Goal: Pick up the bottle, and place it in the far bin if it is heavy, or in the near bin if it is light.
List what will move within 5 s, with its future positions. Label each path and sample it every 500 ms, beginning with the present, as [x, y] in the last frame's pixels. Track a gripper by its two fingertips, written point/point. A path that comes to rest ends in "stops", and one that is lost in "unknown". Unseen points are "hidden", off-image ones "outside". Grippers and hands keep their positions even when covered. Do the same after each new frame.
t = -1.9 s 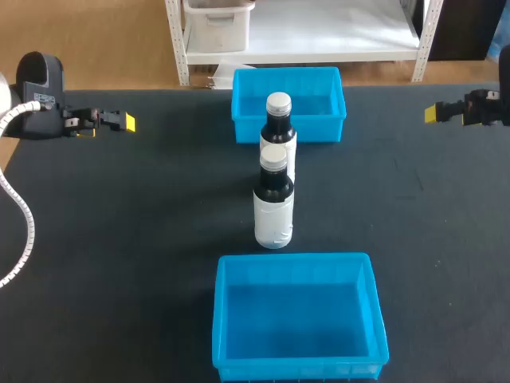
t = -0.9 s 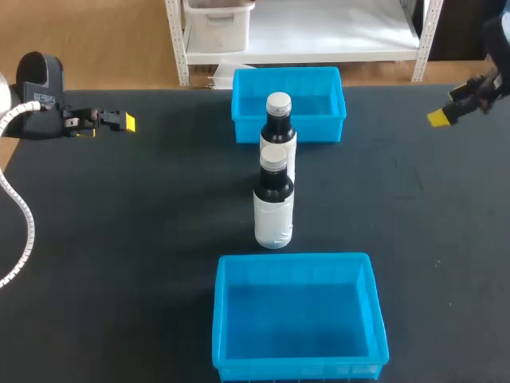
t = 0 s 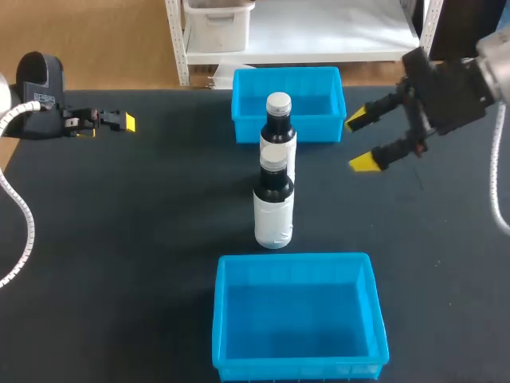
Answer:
dark bottle with white label: [273, 199] [273, 199] [273, 199] [273, 199] [273, 200] [279, 199] [307, 181] [355, 157] [380, 145] [378, 156] [347, 189]
robot's right gripper: [353, 164]/[349, 128] [312, 183]/[310, 146] [283, 194]/[282, 159] [270, 199]/[269, 165] [267, 196]/[267, 168] [267, 186]/[268, 170] [298, 162]/[300, 146] [349, 138]/[354, 124] [379, 122]/[383, 105] [383, 132]/[378, 112] [339, 180]/[329, 158]

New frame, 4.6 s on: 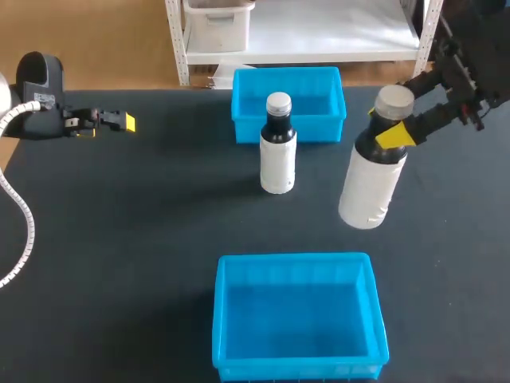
dark bottle with white label: [377, 159] [340, 197] [303, 235] [271, 269] [264, 278] [263, 282] stops
robot's right gripper: [378, 140]/[372, 120] [332, 191]/[321, 168] [298, 230]/[283, 207] [270, 260]/[252, 238] [260, 272]/[242, 252] [265, 275]/[245, 254] [294, 261]/[262, 223] [346, 178]/[335, 144] [330, 150]/[326, 118] [300, 137]/[299, 108] [282, 140]/[281, 113]

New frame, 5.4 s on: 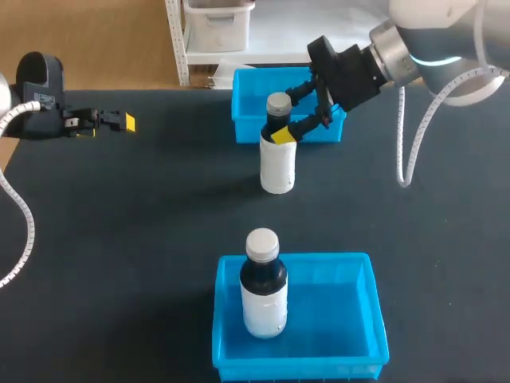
dark bottle with white label: [278, 146] [290, 139] [302, 132] [314, 125] [353, 107] [392, 89] [382, 76] [340, 66] [299, 55] [276, 59] [265, 72]
robot's right gripper: [274, 139]/[273, 112] [271, 131]/[271, 117] [275, 126]/[275, 114] [309, 105]/[309, 92] [357, 99]/[360, 86] [399, 74]/[405, 61] [386, 35]/[390, 20] [331, 19]/[333, 3] [287, 28]/[287, 14] [262, 47]/[263, 33] [256, 56]/[258, 43]

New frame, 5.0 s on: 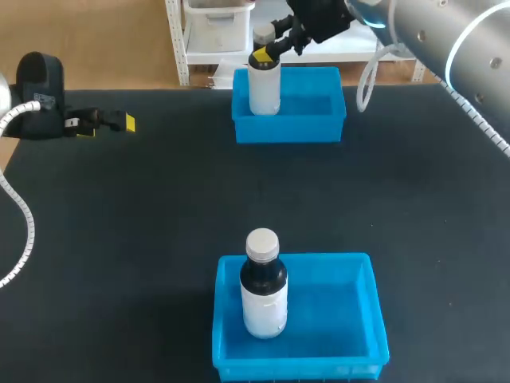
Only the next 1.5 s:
robot's right gripper: [256, 56]/[258, 43] [254, 64]/[258, 51] [255, 68]/[262, 49] [277, 61]/[290, 38]

